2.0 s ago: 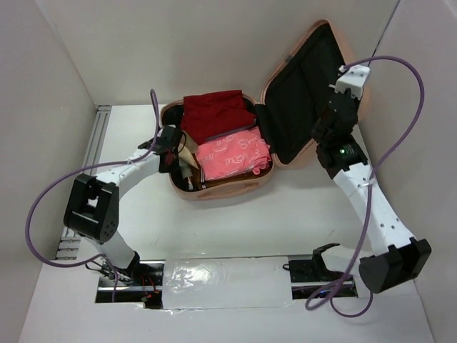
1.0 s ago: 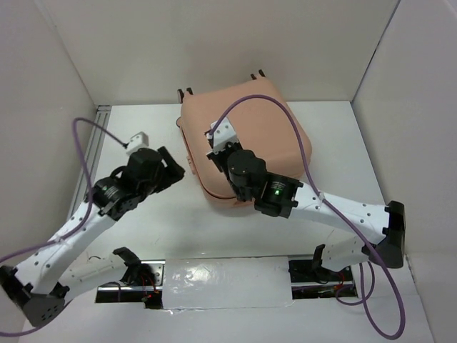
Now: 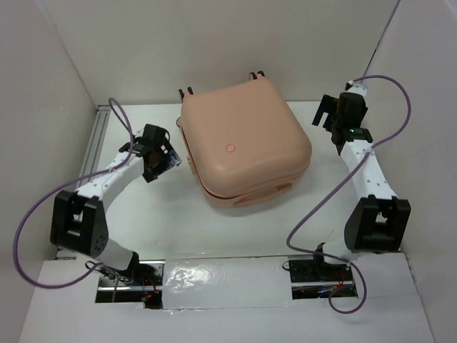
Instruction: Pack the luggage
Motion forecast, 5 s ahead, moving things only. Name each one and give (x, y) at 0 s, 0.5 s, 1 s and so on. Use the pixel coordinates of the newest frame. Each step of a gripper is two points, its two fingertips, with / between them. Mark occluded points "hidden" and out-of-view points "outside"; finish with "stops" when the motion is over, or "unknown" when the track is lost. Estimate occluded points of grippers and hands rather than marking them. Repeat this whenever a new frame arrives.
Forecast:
pink hard-shell suitcase: (243, 141) (243, 141) (227, 144) (214, 146) (213, 146) (212, 146) (212, 146) (212, 146) (211, 140) stops
robot's left gripper: (157, 177)/(176, 164) (168, 160)/(186, 153) (170, 126)/(187, 124) (159, 107)/(179, 103) (73, 71)/(98, 55) (133, 203)/(149, 185) (152, 201)/(167, 187) (165, 190)/(166, 190) (157, 177)/(158, 176) (156, 174)/(157, 173) (156, 172)/(157, 171)
robot's right gripper: (321, 117)/(345, 125) (301, 133)/(323, 136) (285, 147)/(307, 146) (244, 190)/(264, 177) (246, 180)/(268, 170) (241, 181)/(263, 174) (254, 175)/(278, 172) (267, 176)/(291, 177) (265, 173)/(279, 172) (257, 172)/(270, 169) (255, 173)/(264, 171)

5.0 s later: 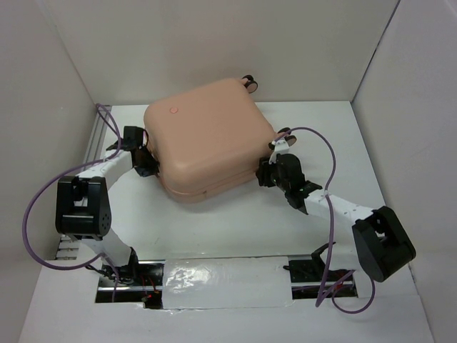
pink hard-shell suitcase: (211, 138) (211, 137) (213, 135) (218, 129) (218, 128) (218, 127) (218, 125) (217, 123) (217, 120) (208, 125) (192, 135)
robot's left gripper: (156, 172)/(157, 171) (155, 171)/(156, 170) (157, 169)/(158, 168) (161, 161)/(162, 161) (162, 160)/(163, 159) (162, 158)/(163, 158) (161, 154)/(162, 154) (159, 145)/(160, 144) (162, 124)/(164, 124) (133, 131)/(154, 126) (107, 127)/(130, 122)
robot's right gripper: (255, 173)/(265, 171) (261, 171)/(261, 171) (276, 160)/(276, 160) (282, 153)/(282, 153) (285, 145)/(285, 145) (283, 136)/(283, 136) (274, 121)/(274, 121) (261, 97)/(261, 97) (268, 118)/(268, 118) (264, 135)/(264, 135) (244, 153)/(244, 153)

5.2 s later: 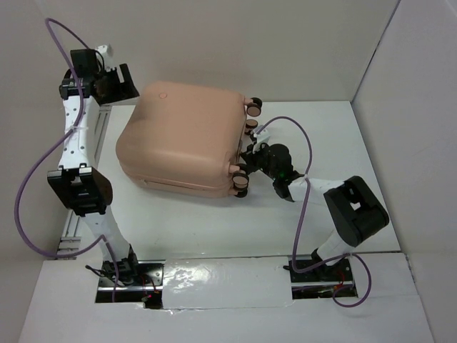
pink hard-shell suitcase: (184, 140) (184, 141) (174, 148) (172, 149) (173, 149) (173, 149) (178, 148) (176, 147) (173, 146) (172, 144) (169, 144)
robot's left gripper: (118, 99)/(138, 94) (142, 105)/(164, 99) (171, 171)/(196, 165) (183, 218)/(210, 210) (181, 217)/(205, 202) (184, 207)/(204, 192) (188, 206)/(200, 195) (187, 203)/(198, 191) (178, 203)/(189, 191) (170, 200)/(182, 190) (158, 200)/(171, 192)
robot's right gripper: (241, 153)/(241, 153) (238, 156)/(238, 156) (216, 182)/(216, 182) (217, 183)/(217, 183) (220, 182)/(220, 182) (222, 182)/(222, 182) (226, 179)/(226, 179) (245, 155)/(245, 155) (269, 137)/(269, 137) (247, 152)/(252, 148) (232, 169)/(238, 163)

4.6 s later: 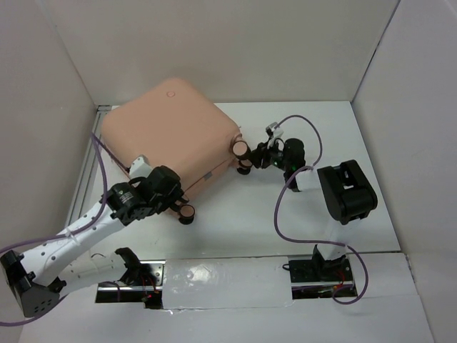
pink hard-shell suitcase: (171, 144) (168, 144) (167, 143) (167, 142) (165, 141) (163, 141) (162, 141) (155, 143) (151, 144) (151, 144) (163, 144)
robot's left gripper: (168, 200)/(180, 190) (158, 200)/(171, 192) (158, 200)/(171, 192) (158, 199)/(171, 190) (160, 197)/(171, 186) (161, 196)/(172, 185) (145, 183)/(170, 170) (209, 169)/(236, 169) (207, 174)/(232, 166) (210, 172)/(222, 166) (213, 171)/(229, 171)
robot's right gripper: (245, 155)/(251, 151) (232, 169)/(238, 163) (228, 163)/(233, 158) (233, 157)/(233, 157) (238, 140)/(238, 140) (229, 129)/(229, 129) (230, 136)/(230, 136) (225, 147)/(225, 147) (220, 154)/(220, 154) (220, 154)/(220, 154) (227, 153)/(227, 153)

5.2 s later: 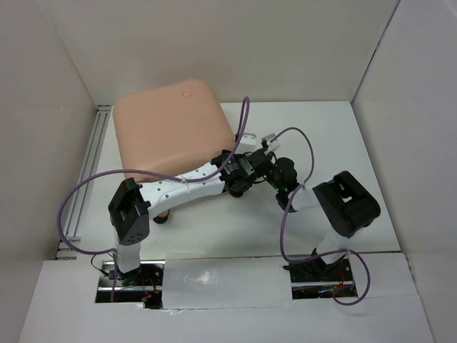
pink hard-shell suitcase: (174, 143) (200, 141) (200, 141) (196, 142) (194, 143) (197, 142) (206, 133) (214, 121) stops
robot's left gripper: (226, 174)/(243, 177) (235, 196)/(251, 199) (224, 211)/(238, 209) (182, 231)/(192, 227) (139, 219)/(158, 199) (133, 196)/(151, 180) (122, 156)/(143, 152) (142, 105)/(162, 96) (119, 116)/(138, 101) (139, 123)/(155, 106) (145, 126)/(152, 115)
robot's right gripper: (242, 155)/(242, 155) (262, 156)/(262, 156) (266, 112)/(266, 112) (275, 121)/(275, 121) (264, 93)/(269, 92) (244, 109)/(247, 105) (263, 137)/(265, 133) (259, 153)/(269, 147) (271, 136)/(287, 134) (262, 168)/(282, 164) (253, 175)/(273, 169)

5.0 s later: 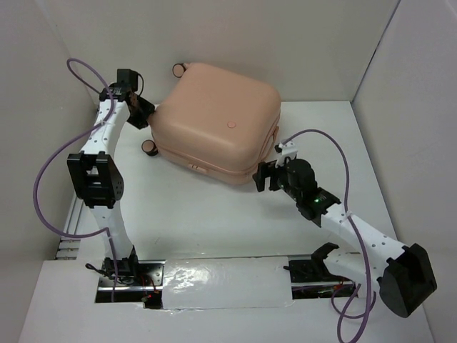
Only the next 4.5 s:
robot's right gripper: (253, 175)/(273, 169) (241, 183)/(255, 178) (244, 174)/(248, 173) (262, 169)/(263, 169) (285, 153)/(288, 153) (259, 169)/(271, 164) (253, 172)/(264, 165) (255, 169)/(257, 168) (266, 162)/(266, 162) (276, 133)/(276, 133)

